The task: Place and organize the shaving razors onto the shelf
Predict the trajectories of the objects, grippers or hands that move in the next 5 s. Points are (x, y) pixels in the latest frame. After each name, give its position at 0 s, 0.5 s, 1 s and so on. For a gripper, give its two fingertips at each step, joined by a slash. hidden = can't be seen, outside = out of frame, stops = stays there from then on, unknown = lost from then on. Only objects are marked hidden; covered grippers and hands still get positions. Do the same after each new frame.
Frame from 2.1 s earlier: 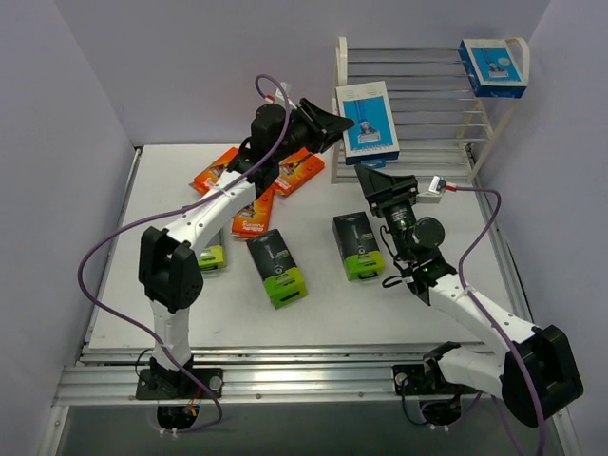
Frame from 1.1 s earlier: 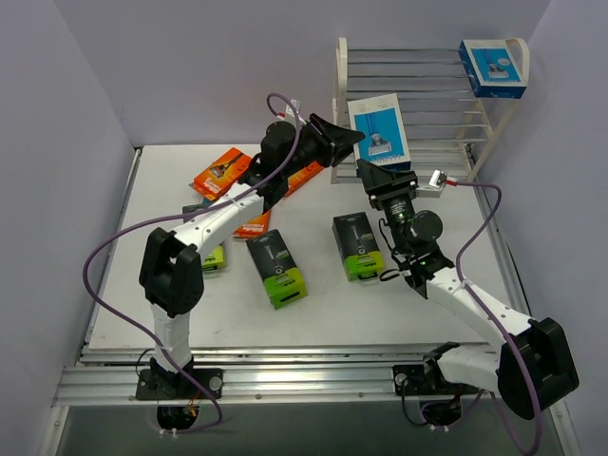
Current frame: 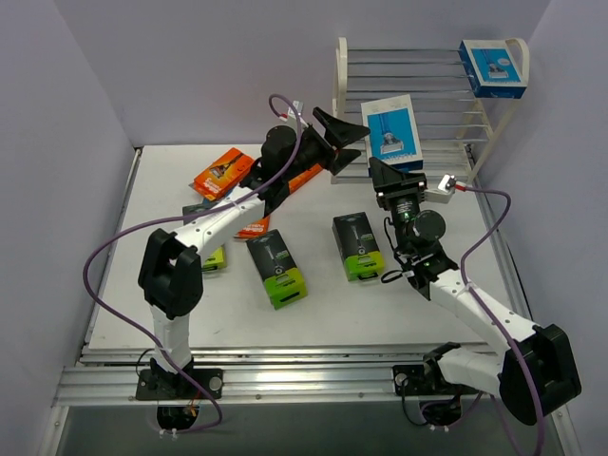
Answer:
blue razor box: (392, 135) (402, 130) (429, 84) (441, 71) (452, 58) (450, 63) (452, 58) (451, 57) (447, 58) (442, 60) (440, 62)
robot's left gripper: (359, 150)/(367, 129) (309, 153)/(319, 136) (258, 186)/(280, 181) (254, 200)/(278, 197) (255, 201)/(279, 198) (256, 204)/(280, 201) (256, 206)/(280, 203) (257, 207)/(281, 204) stops
robot's right gripper: (373, 158)/(375, 165) (382, 154)/(385, 161) (407, 109)/(409, 117) (424, 83)/(426, 92) (434, 75)/(435, 85) (434, 79)/(434, 89) (435, 74)/(435, 84) (437, 69)/(438, 79) (441, 61)/(441, 78) (439, 60)/(440, 81) (435, 61)/(440, 85)

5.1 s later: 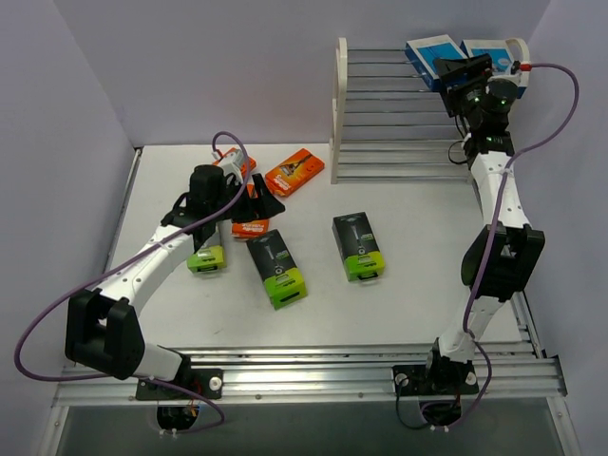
robot's left gripper: (261, 210)/(284, 207) (262, 211)/(285, 207) (263, 213)/(285, 208) (263, 214)/(286, 209) (264, 215)/(286, 210) (265, 215)/(286, 210) (264, 214)/(285, 210) (263, 215)/(285, 211) (257, 208)/(280, 205) (286, 150)/(313, 153) (340, 95)/(361, 91)
robot's right gripper: (435, 61)/(441, 86) (434, 65)/(444, 91) (428, 73)/(440, 97) (427, 71)/(439, 95) (420, 71)/(432, 95) (416, 77)/(430, 101) (417, 82)/(434, 106) (424, 88)/(444, 108) (444, 53)/(468, 68) (416, 94)/(440, 103) (400, 182)/(417, 185)

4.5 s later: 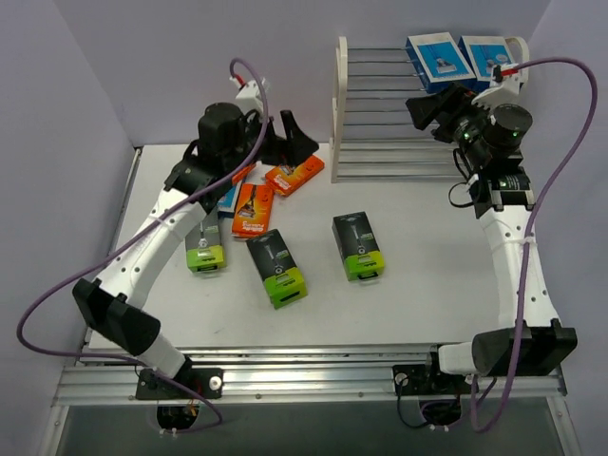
robot's left gripper: (288, 143)/(316, 146) (344, 96)/(364, 92) (364, 99)/(379, 93) (361, 105)/(379, 101) (284, 138)/(312, 136) (244, 192)/(274, 193) (263, 204)/(293, 211) (266, 207)/(296, 215) (270, 212)/(300, 221) (271, 214)/(301, 223) (273, 217)/(303, 226)
robot's right gripper: (411, 100)/(435, 109) (398, 187)/(414, 190) (383, 212)/(398, 214) (385, 189)/(401, 192) (381, 83)/(414, 88) (367, 54)/(405, 62) (356, 52)/(390, 64) (363, 37)/(397, 51) (366, 46)/(398, 60) (368, 46)/(400, 59) (378, 44)/(410, 57)

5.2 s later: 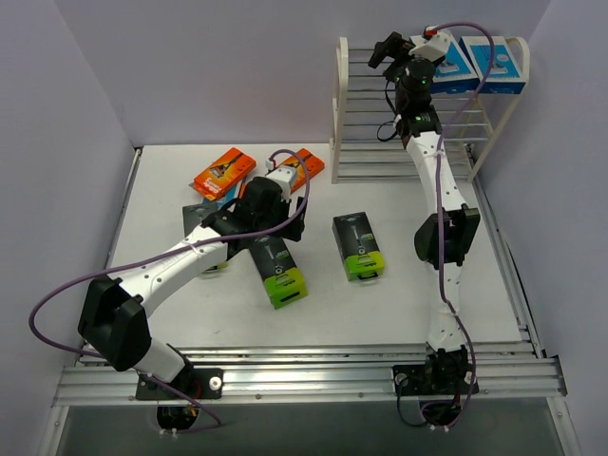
robot's left gripper: (274, 218)/(303, 227) (274, 219)/(304, 228) (276, 221)/(305, 230) (277, 223)/(306, 232) (278, 222)/(307, 231) (277, 219)/(306, 228) (257, 204)/(287, 211) (212, 191)/(244, 189) (187, 199)/(217, 194) (177, 182)/(203, 171) (192, 156)/(216, 150)
robot's right gripper: (378, 44)/(410, 58) (382, 42)/(416, 55) (380, 48)/(417, 56) (380, 51)/(417, 58) (374, 50)/(411, 56) (371, 47)/(409, 52) (385, 31)/(426, 39) (357, 83)/(398, 85) (297, 199)/(331, 184) (296, 250)/(325, 234) (302, 246)/(327, 232)

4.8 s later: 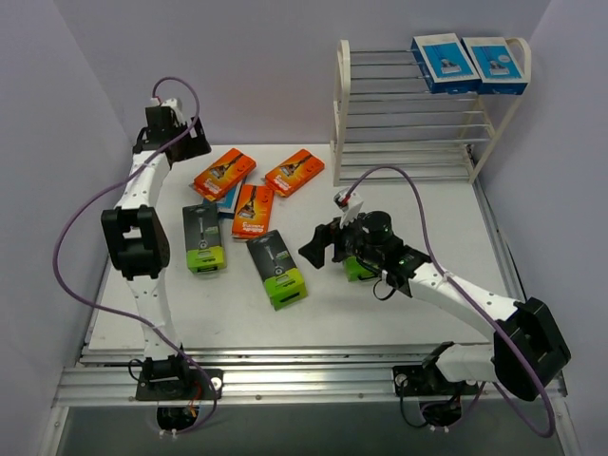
blue razor box: (226, 196) (227, 197) (236, 204) (257, 217) stops
orange razor pack: (223, 174) (225, 175) (236, 185) (260, 198) (264, 203) stops
orange razor pack: (253, 211) (254, 211) (265, 210) (292, 213) (297, 214) stops
orange razor pack: (295, 172) (296, 172) (303, 169) (315, 166) stops
black and green razor box: (203, 238) (203, 239) (206, 245) (215, 254) (219, 260) (219, 261) (219, 261) (215, 263) stops
black and green razor box: (276, 269) (276, 269) (278, 270) (283, 275) stops
robot's left gripper: (184, 156)/(209, 149) (205, 171)/(227, 165) (217, 188)/(239, 182) (241, 202)/(264, 198) (241, 217)/(264, 211) (229, 215)/(254, 209) (204, 206)/(231, 198) (206, 201)/(233, 193) (201, 200)/(227, 191) (178, 198)/(205, 186) (173, 199)/(199, 186)
robot's right gripper: (300, 249)/(325, 234) (302, 248)/(325, 235) (306, 248)/(330, 234) (313, 251)/(337, 239) (305, 259)/(326, 252) (270, 250)/(287, 247) (258, 234)/(267, 236) (244, 239)/(253, 240) (239, 234)/(248, 236) (254, 234)/(271, 230) (258, 240)/(269, 229)

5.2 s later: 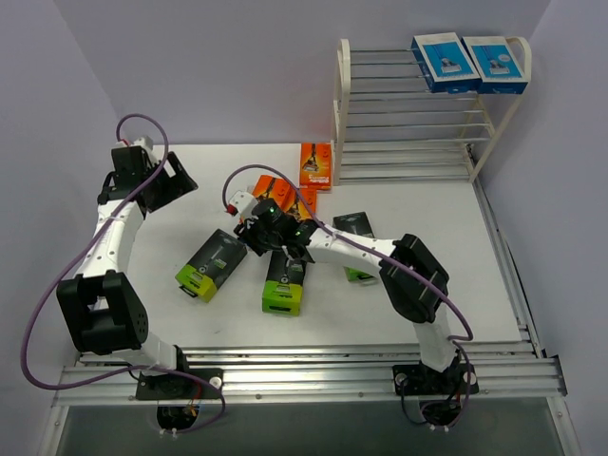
blue razor box: (259, 217) (259, 217) (259, 217) (259, 217) (258, 216) (258, 215) (258, 214) (259, 212) (260, 208) (261, 204) (275, 199)
orange razor pack: (267, 202) (267, 202) (266, 202) (266, 202) (266, 201) (266, 200) (266, 201) (266, 198) (267, 188) (271, 181) (265, 187)
robot's left gripper: (171, 199)/(196, 185) (171, 200)/(195, 186) (171, 203)/(194, 188) (175, 199)/(194, 186) (177, 197)/(192, 186) (179, 197)/(193, 185) (178, 196)/(193, 184) (178, 197)/(194, 184) (181, 198)/(197, 184) (188, 199)/(202, 184) (198, 195)/(210, 178)
robot's right gripper: (250, 242)/(260, 230) (253, 254)/(260, 242) (255, 256)/(261, 245) (261, 247)/(266, 239) (259, 252)/(265, 243) (263, 246)/(266, 240) (263, 243)/(265, 240) (262, 222)/(264, 220) (270, 218)/(272, 215) (271, 210)/(273, 208) (280, 190)/(283, 188)

